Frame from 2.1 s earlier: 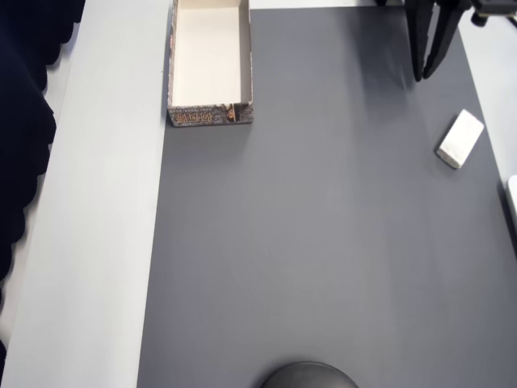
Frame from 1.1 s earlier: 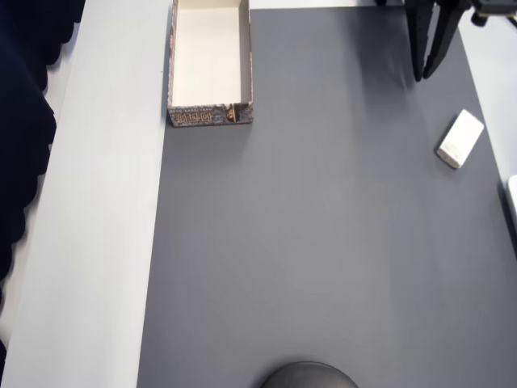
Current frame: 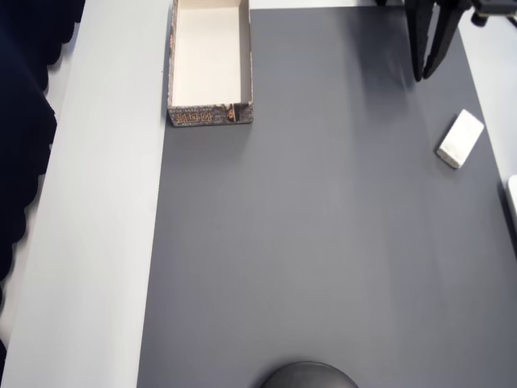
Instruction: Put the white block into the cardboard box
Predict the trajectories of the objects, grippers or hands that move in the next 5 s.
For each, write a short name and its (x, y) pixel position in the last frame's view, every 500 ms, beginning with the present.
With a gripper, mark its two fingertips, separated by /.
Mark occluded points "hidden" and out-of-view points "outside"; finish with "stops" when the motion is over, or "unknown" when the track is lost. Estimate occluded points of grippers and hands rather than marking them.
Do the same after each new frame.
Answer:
black robot gripper: (418, 80)/(426, 78) (418, 80)/(425, 78) (419, 78)/(427, 75) (438, 84)/(445, 81) (453, 92)/(461, 89) (459, 103)/(468, 101) (464, 113)/(474, 113) (468, 121)/(480, 122) (466, 117)/(479, 121) (466, 114)/(482, 121) (464, 110)/(485, 121)

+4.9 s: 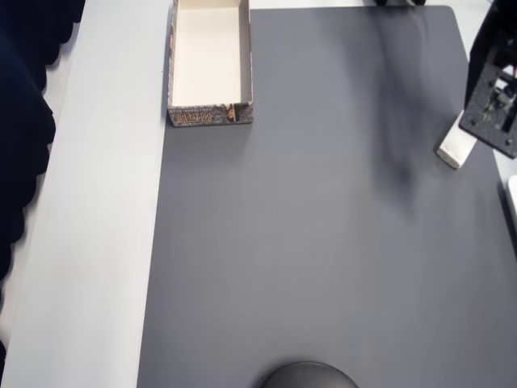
white block: (460, 139) (460, 139) (460, 139) (460, 139) (460, 139) (460, 139) (460, 139) (460, 139) hidden hidden (453, 112)
black robot gripper: (466, 112)/(486, 122) (457, 103)/(482, 116) (452, 106)/(480, 120) (447, 118)/(477, 131) (442, 127)/(473, 142) (439, 134)/(473, 149) (439, 136)/(472, 150) (439, 137)/(471, 150) (440, 138)/(468, 149) (443, 140)/(468, 149) (442, 118)/(465, 129)

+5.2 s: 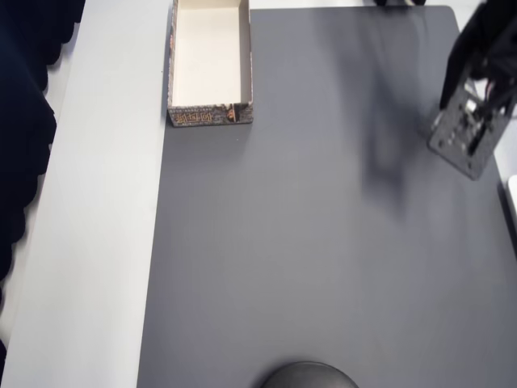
white block: (453, 112) (400, 82) (325, 46) (245, 17) (216, 27) (209, 31) (206, 45) (206, 57) (207, 60) (207, 63) (208, 66)
black robot gripper: (442, 109)/(464, 120) (389, 76)/(411, 92) (315, 37)/(335, 57) (235, 5)/(253, 29) (205, 17)/(225, 38) (197, 29)/(221, 38) (194, 47)/(219, 47) (194, 60)/(219, 60) (191, 63)/(221, 63) (189, 53)/(227, 55) (186, 37)/(234, 42)

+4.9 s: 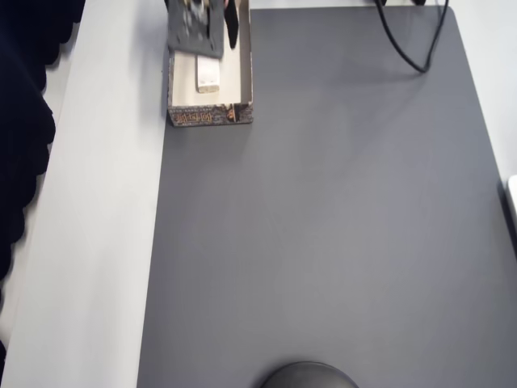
black robot gripper: (187, 44)/(233, 48) (218, 19)/(253, 28) (300, 24)/(319, 30) (399, 44)/(409, 43) (423, 34)/(432, 33) (429, 57)/(437, 55) (425, 68)/(434, 65) (426, 76)/(433, 74) (427, 82)/(434, 79) (428, 82)/(436, 80) (419, 75)/(427, 73)

